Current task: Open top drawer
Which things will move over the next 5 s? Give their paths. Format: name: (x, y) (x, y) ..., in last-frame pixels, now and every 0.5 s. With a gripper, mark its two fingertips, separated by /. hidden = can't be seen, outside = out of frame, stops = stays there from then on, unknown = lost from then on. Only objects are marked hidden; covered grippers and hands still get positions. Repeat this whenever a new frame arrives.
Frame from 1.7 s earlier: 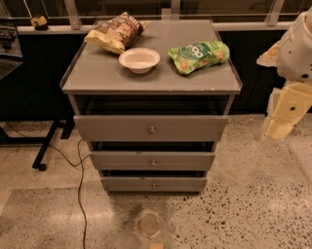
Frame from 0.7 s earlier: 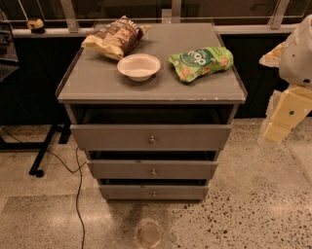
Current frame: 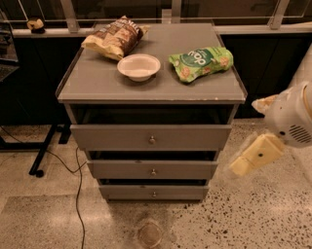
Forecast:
robot gripper with yellow fingers: (232, 175)/(253, 104) (206, 169)/(236, 110) (194, 162)/(227, 109) (192, 154)/(221, 109) (195, 143)/(212, 116) (198, 133)/(204, 123) (197, 129)/(200, 125) (188, 145)/(190, 141) (178, 147)/(180, 143) (183, 129)/(185, 126) (185, 122)/(188, 119)

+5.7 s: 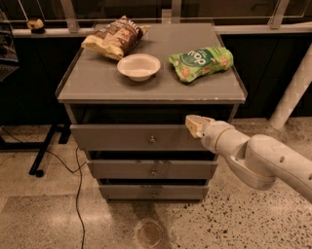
robot gripper with yellow fingers: (186, 120)/(188, 116) (187, 117)/(190, 114) (189, 115)/(192, 111) (188, 115)/(191, 111) (191, 114)/(193, 111) (195, 115)/(198, 112) (196, 116)/(199, 113) (195, 116)/(198, 113) (194, 117)/(196, 114) (194, 118)/(196, 115) (193, 119)/(196, 116)

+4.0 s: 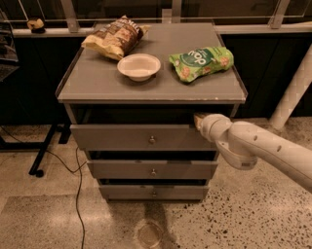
gray top drawer: (152, 129) (152, 130) (152, 130) (152, 131) (152, 131) (152, 133) (152, 134) stops
robot gripper with yellow fingers: (194, 117)/(196, 114) (194, 118)/(196, 115) (193, 119)/(196, 116) (194, 120)/(196, 118) (196, 122)/(199, 119) (199, 124)/(201, 121) (201, 128)/(203, 125) (198, 124)/(200, 121) (197, 123)/(199, 120) (195, 126)/(198, 123) (195, 127)/(197, 124)

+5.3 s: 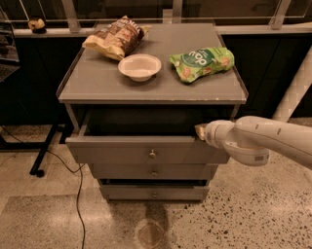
gray top drawer: (152, 137) (152, 140) (152, 143) (152, 144) (151, 145) (151, 147) (151, 148) (151, 150) stops
robot gripper with yellow fingers: (195, 128)/(197, 125) (199, 136)/(201, 133) (204, 142)/(206, 139) (205, 144)/(207, 141) (205, 147)/(207, 144) (205, 150)/(207, 147) (204, 152)/(206, 149) (204, 155)/(206, 152) (205, 159)/(207, 156) (204, 151)/(206, 148) (207, 140)/(209, 136)

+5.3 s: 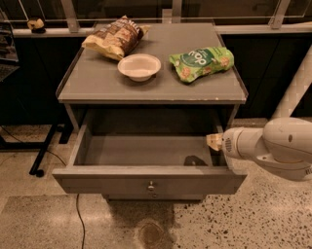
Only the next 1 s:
robot gripper with yellow fingers: (206, 139)/(208, 136) (205, 140)/(212, 136) (197, 142)/(220, 135)

